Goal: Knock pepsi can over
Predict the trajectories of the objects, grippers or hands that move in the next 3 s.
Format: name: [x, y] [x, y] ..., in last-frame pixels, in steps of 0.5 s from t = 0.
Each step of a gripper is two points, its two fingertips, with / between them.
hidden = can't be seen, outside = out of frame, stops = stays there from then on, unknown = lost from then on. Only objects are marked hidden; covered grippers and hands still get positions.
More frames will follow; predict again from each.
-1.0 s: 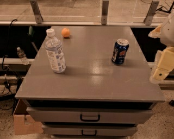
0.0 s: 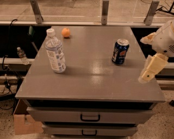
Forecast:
blue pepsi can: [120, 52] [120, 52] [120, 52] [116, 53] [108, 56] [97, 61] [86, 66]
robot gripper: [141, 41]/[141, 81] [135, 41]/[132, 76] [129, 41]/[125, 71] [122, 41]/[118, 70] [115, 39]/[112, 67] [109, 34]/[106, 64] [102, 30]/[100, 60]

